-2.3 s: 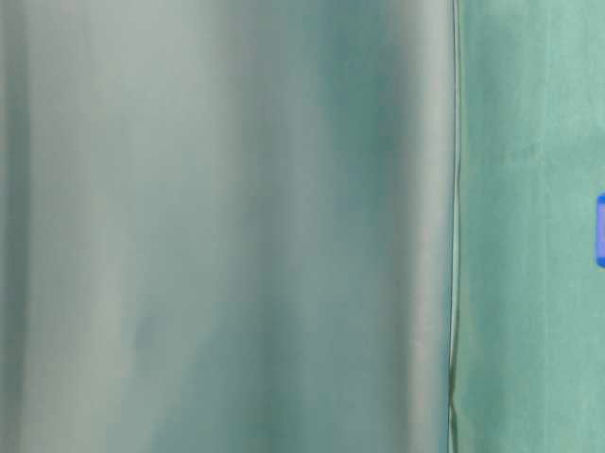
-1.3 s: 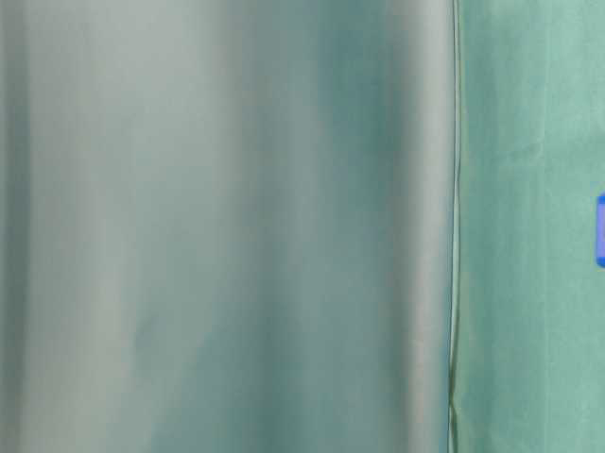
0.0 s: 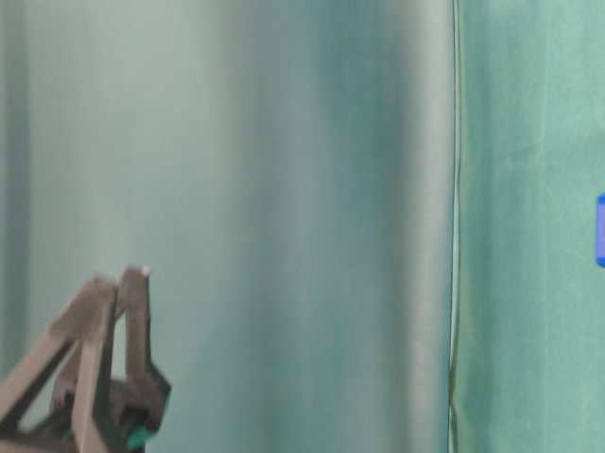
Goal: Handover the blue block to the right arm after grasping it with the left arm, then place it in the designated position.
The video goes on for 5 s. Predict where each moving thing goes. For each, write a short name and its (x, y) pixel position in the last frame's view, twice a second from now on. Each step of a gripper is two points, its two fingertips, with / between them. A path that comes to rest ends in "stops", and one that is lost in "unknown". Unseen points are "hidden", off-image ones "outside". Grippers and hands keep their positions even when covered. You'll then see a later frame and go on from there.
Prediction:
left gripper: (102, 280)/(138, 271) (179, 250)/(203, 247) (268, 255)/(268, 244) (286, 255)/(281, 241) (286, 255)/(281, 241) (286, 255)/(281, 241) (303, 253)/(296, 239) (397, 242)/(385, 233) (568, 227)/(542, 229) (602, 233)/(588, 233) (603, 241)/(603, 239)

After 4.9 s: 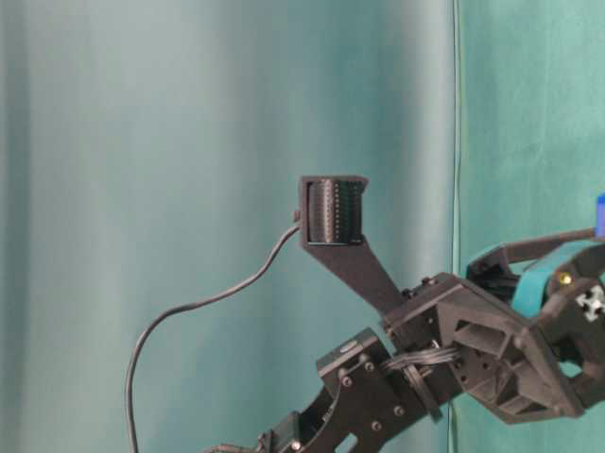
blue block: (602, 230) (599, 235) (496, 239) (316, 245) (208, 257) (190, 260) (190, 260) (189, 259) (177, 258) (122, 263) (68, 267)
left gripper: (603, 242)/(603, 238) (603, 241)/(603, 241) (520, 242)/(515, 240) (350, 244)/(342, 238) (235, 255)/(227, 248) (216, 258)/(208, 251) (216, 258)/(208, 251) (215, 256)/(207, 250) (201, 255)/(196, 250) (138, 254)/(148, 257) (74, 254)/(101, 264)

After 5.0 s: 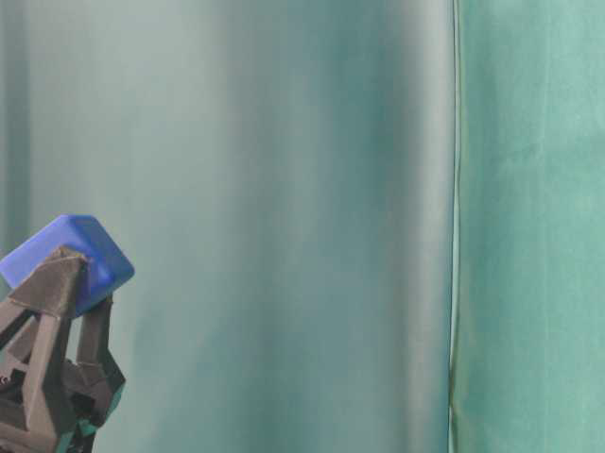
right gripper: outside outside outside outside outside outside outside outside (118, 80)/(4, 104) (123, 242)/(4, 266) (125, 297)/(9, 318)

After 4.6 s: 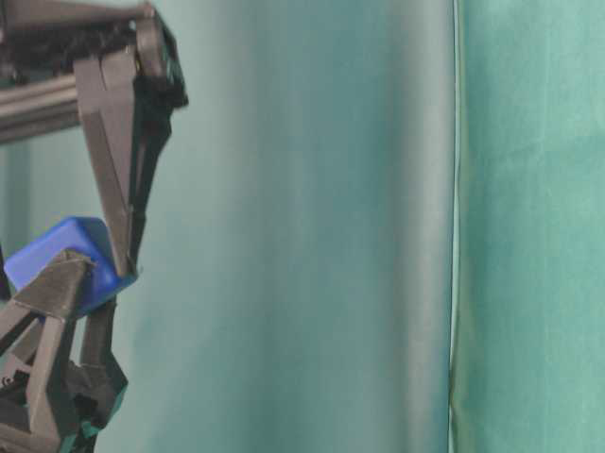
blue block: (70, 268) (65, 269) (68, 269) (69, 269) (67, 266) (64, 200) (67, 135) (69, 114) (57, 97) (56, 92) (59, 91)
left gripper: (79, 256)/(104, 266) (78, 257)/(103, 266) (84, 257)/(108, 267) (86, 258)/(110, 267) (78, 265)/(110, 269) (62, 304)/(104, 293) (55, 327)/(100, 308) stops
right gripper: (127, 274)/(6, 297) (125, 304)/(9, 324) (129, 302)/(24, 323) (131, 301)/(30, 323) (128, 298)/(29, 320) (124, 232)/(30, 257) (126, 166)/(37, 195) (104, 145)/(41, 173) (51, 135)/(45, 156) (42, 134)/(51, 152) (43, 134)/(57, 151)

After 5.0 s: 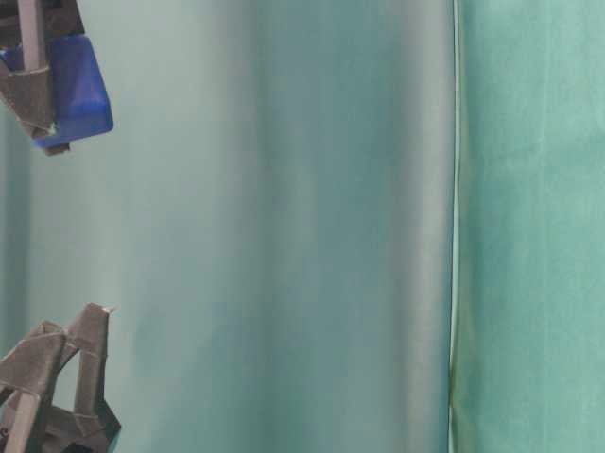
blue block: (59, 91) (59, 91) (60, 91) (84, 86) (143, 75) (180, 68) (182, 69) (182, 69) (182, 69) (295, 110) (476, 186)
right gripper: (43, 134)/(57, 151) (44, 134)/(57, 151) (46, 134)/(59, 150) (75, 130)/(85, 146) (144, 119)/(147, 134) (185, 115)/(184, 127) (188, 115)/(186, 127) (188, 115)/(186, 127) (188, 115)/(186, 127) (312, 155)/(297, 168) (506, 235)/(473, 241)

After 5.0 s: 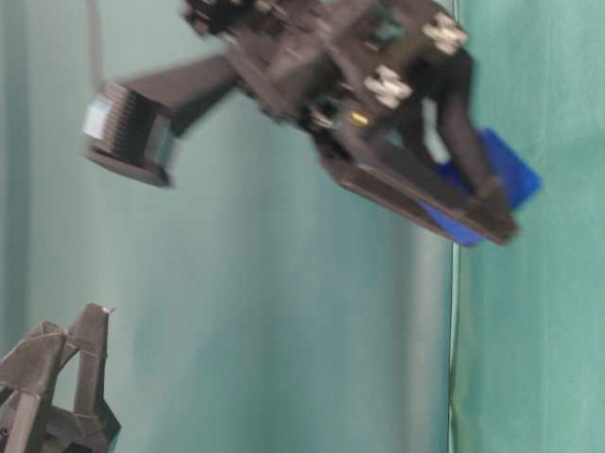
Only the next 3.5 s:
blue block: (478, 187) (569, 256) (594, 271) (596, 272) hidden (603, 220) stops
right gripper: (508, 236)/(475, 242) (589, 292)/(575, 300) (603, 313)/(603, 318) (603, 315)/(603, 320) (603, 315)/(594, 315) (475, 291)/(459, 288) (254, 226)/(249, 219) (124, 154)/(141, 163)

